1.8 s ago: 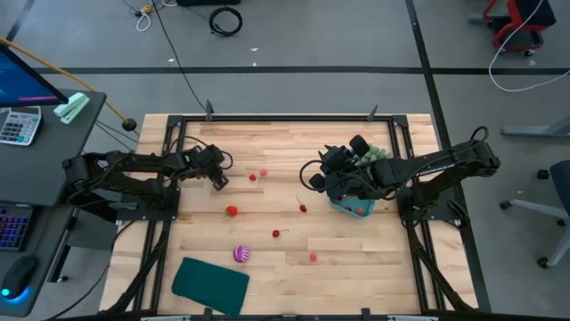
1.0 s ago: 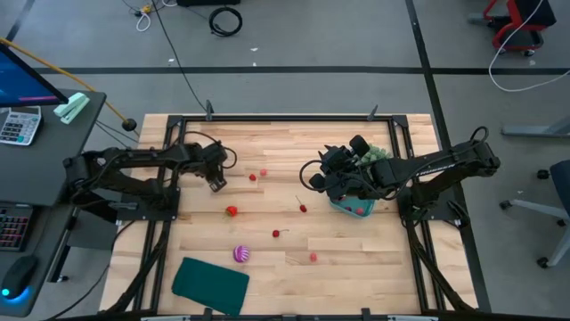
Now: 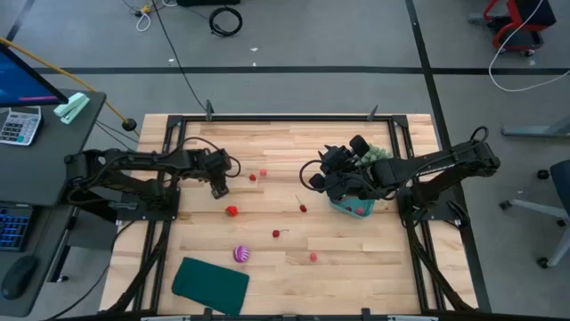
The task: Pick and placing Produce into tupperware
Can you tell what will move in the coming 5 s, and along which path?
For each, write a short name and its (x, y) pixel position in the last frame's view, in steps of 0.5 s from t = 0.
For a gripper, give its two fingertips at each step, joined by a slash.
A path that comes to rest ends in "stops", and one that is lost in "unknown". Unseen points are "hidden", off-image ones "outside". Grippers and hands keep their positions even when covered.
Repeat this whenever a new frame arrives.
large red fruit: hidden hidden hidden hidden (298, 183) (340, 193) stops
robot's left gripper: (220, 171)/(224, 179) (221, 169)/(225, 175) (224, 171)/(224, 172) (265, 164)/(265, 164) (303, 179)/(303, 179) (341, 199)/(341, 200) (351, 196)/(351, 196) (347, 193)/(347, 196) (338, 184)/(338, 190) (277, 157)/(277, 159) (247, 179)/(248, 183)
robot's right gripper: (320, 151)/(325, 145) (320, 151)/(325, 145) (320, 151)/(325, 145) (320, 151)/(325, 145) (320, 149)/(326, 144) (358, 155)/(363, 151) (358, 185)/(363, 180) (358, 185)/(363, 180) (358, 184)/(363, 179) (356, 185)/(360, 180) (353, 186)/(358, 181)

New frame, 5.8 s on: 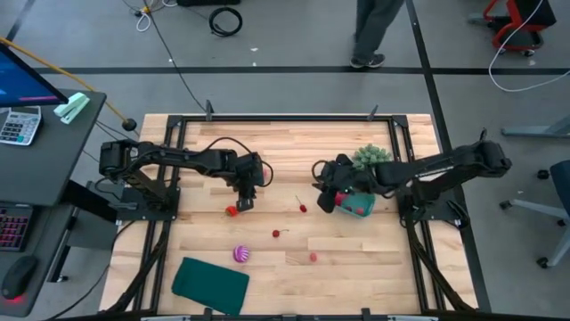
robot's left gripper: (255, 193)/(256, 197) (256, 193)/(257, 197) (257, 193)/(257, 196) (257, 193)/(258, 196) (258, 193)/(258, 196) (258, 193)/(258, 196) (259, 192)/(259, 196) (266, 189)/(267, 193) (272, 198)/(272, 204) (281, 222)/(280, 230) (288, 230)/(288, 237)
robot's right gripper: (312, 186)/(315, 179) (293, 197)/(295, 189) (291, 198)/(293, 190) (295, 200)/(298, 192) (297, 197)/(297, 196) (295, 189)/(295, 188) (330, 183)/(330, 183) (336, 190)/(337, 189) (330, 190)/(334, 186) (319, 192)/(322, 188) (319, 192)/(322, 188)

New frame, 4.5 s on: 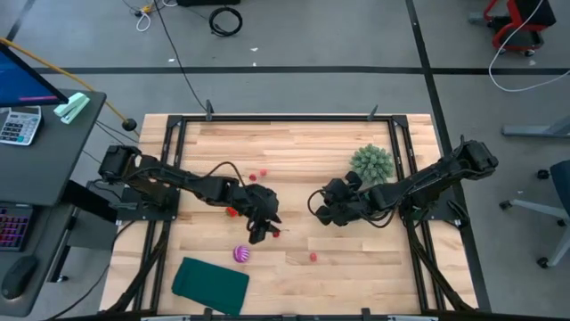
dark red cherry: (276, 234) hidden hidden hidden hidden hidden hidden hidden (344, 205) stops
robot's left gripper: (281, 222)/(280, 230) (288, 230)/(288, 237) (286, 228)/(286, 235) (282, 226)/(282, 233) (282, 227)/(282, 229) (309, 222)/(309, 222) (333, 193)/(333, 193) (349, 198)/(349, 198) (345, 190)/(345, 192) (341, 180)/(340, 184) (279, 157)/(279, 159)
robot's right gripper: (319, 192)/(322, 188) (319, 192)/(322, 188) (319, 192)/(322, 188) (319, 192)/(322, 188) (319, 192)/(322, 188) (328, 208)/(331, 204) (345, 227)/(347, 223) (351, 224)/(353, 219) (351, 222)/(353, 217) (347, 213)/(350, 208) (312, 194)/(315, 190)

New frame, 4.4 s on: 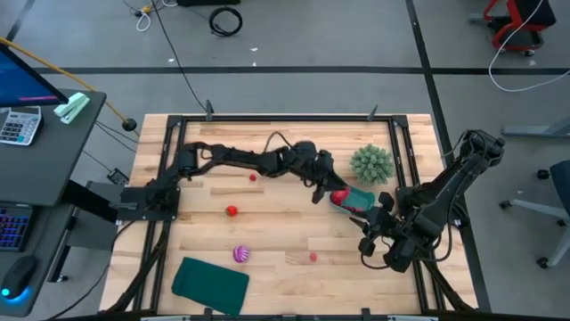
robot's left gripper: (345, 184)/(345, 188) (292, 159)/(292, 162) (255, 139)/(255, 141) (244, 139)/(244, 139) (238, 144)/(238, 144) stops
robot's right gripper: (349, 217)/(351, 212) (327, 192)/(330, 188) (283, 192)/(284, 186) (260, 183)/(263, 171) (261, 178)/(265, 167) (261, 176)/(264, 168) (270, 174)/(271, 172) (317, 192)/(319, 189) (353, 203)/(356, 200) (347, 205)/(352, 200) (347, 207)/(352, 200)

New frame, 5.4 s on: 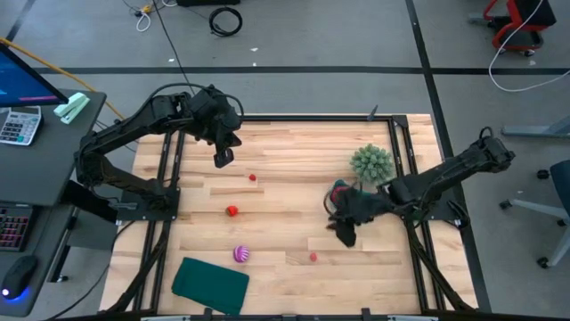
pink raspberry: (313, 257) (313, 257) (313, 257) (313, 257) (313, 257) hidden hidden hidden hidden hidden (347, 200)
robot's left gripper: (240, 143)/(240, 144) (240, 143)/(240, 143) (240, 143)/(240, 143) (240, 143)/(240, 144) (240, 143)/(240, 144) (240, 143)/(240, 143) (240, 143)/(240, 144) (240, 142)/(240, 144) (240, 143)/(240, 144) (231, 154)/(232, 154) (215, 203)/(216, 203)
robot's right gripper: (327, 228)/(329, 221) (319, 251)/(318, 242) (313, 261)/(312, 251) (309, 262)/(308, 248) (310, 258)/(309, 250) (303, 233)/(303, 230) (339, 202)/(341, 198) (348, 205)/(352, 200) (341, 199)/(347, 192) (303, 174)/(307, 166) (308, 160)/(313, 152)

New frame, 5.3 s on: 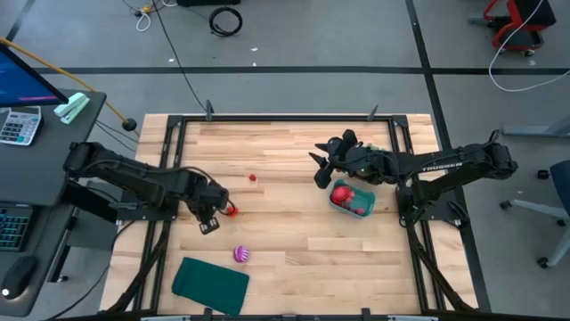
dark red cherry: (353, 210) (353, 210) (353, 210) (353, 210) (353, 210) (353, 210) (353, 210) (353, 210) (353, 210) (347, 208) (341, 206)
red strawberry: (232, 211) (232, 211) (233, 212) (235, 213) (240, 214) (279, 206) (319, 190) (335, 190) (346, 194) (341, 196) (336, 197)
teal tupperware container: (352, 199) (352, 199) (352, 199) (352, 199) (352, 199) (352, 199) (352, 199) (352, 199) (352, 199) (346, 197) (340, 196)
robot's left gripper: (209, 215)/(209, 216) (220, 216)/(222, 221) (221, 210)/(224, 219) (221, 210)/(223, 218) (227, 214)/(228, 214) (275, 203)/(275, 203) (311, 184)/(311, 184) (340, 196)/(340, 196) (339, 196)/(339, 197) (337, 196)/(337, 198) (335, 193)/(336, 197)
robot's right gripper: (309, 154)/(315, 146) (309, 154)/(315, 146) (309, 154)/(315, 146) (309, 154)/(315, 146) (309, 154)/(315, 146) (320, 157)/(325, 148) (332, 157)/(336, 148) (335, 146)/(340, 138) stops

